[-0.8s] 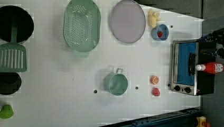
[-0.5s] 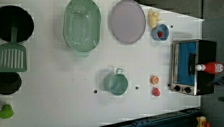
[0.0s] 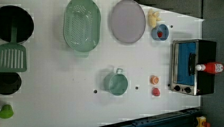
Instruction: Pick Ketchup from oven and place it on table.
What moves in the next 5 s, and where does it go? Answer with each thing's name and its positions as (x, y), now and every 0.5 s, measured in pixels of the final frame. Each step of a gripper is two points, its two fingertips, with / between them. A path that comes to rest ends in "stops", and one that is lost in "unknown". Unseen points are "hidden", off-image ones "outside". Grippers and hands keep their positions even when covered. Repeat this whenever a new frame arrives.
red ketchup bottle: (211, 68) (211, 68) (211, 68) (211, 71) (211, 69) (210, 67) (205, 60) (181, 53) (157, 59) (150, 65) (146, 69)
black robot gripper: outside (221, 60)/(223, 76) (222, 60)/(223, 76) (219, 61)/(222, 73) (216, 61)/(218, 72) (215, 61)/(215, 71) (212, 52)/(213, 63) (188, 43)/(192, 54) (162, 49)/(167, 60) (154, 57)/(159, 65) (158, 54)/(162, 64)

